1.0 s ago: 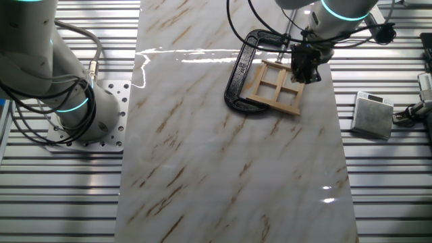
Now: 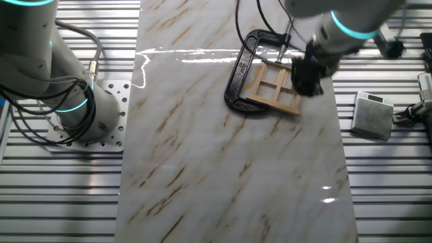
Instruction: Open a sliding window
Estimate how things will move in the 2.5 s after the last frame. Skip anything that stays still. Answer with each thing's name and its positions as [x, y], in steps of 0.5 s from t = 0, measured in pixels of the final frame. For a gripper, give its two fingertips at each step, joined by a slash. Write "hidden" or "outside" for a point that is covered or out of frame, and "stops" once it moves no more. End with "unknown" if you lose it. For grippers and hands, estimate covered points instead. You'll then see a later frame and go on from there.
gripper: [293, 93]/[293, 93] [302, 118]/[302, 118] [306, 123]/[306, 123] [304, 117]/[304, 117] stops

